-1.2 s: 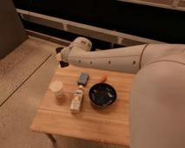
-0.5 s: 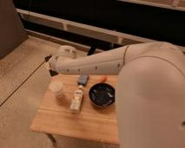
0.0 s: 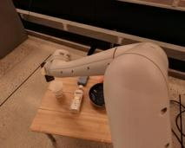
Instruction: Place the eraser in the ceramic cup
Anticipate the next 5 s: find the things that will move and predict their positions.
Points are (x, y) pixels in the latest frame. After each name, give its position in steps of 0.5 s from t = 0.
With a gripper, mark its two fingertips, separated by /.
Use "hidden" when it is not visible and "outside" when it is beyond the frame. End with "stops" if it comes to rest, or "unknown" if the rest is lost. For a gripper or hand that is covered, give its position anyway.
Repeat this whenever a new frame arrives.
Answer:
black eraser: (47, 72) (52, 73) (54, 77) (53, 78) (53, 78) (53, 78) (53, 78) (53, 78) (54, 80) (56, 83) (58, 86)
robot's right gripper: (46, 71)/(48, 71) (51, 72)/(53, 71) (54, 77)/(56, 77) (53, 78)/(54, 77) (53, 77)/(54, 77) (53, 77)/(54, 77) (53, 78)/(54, 77) (50, 79)/(56, 77) (45, 80)/(61, 76) stops

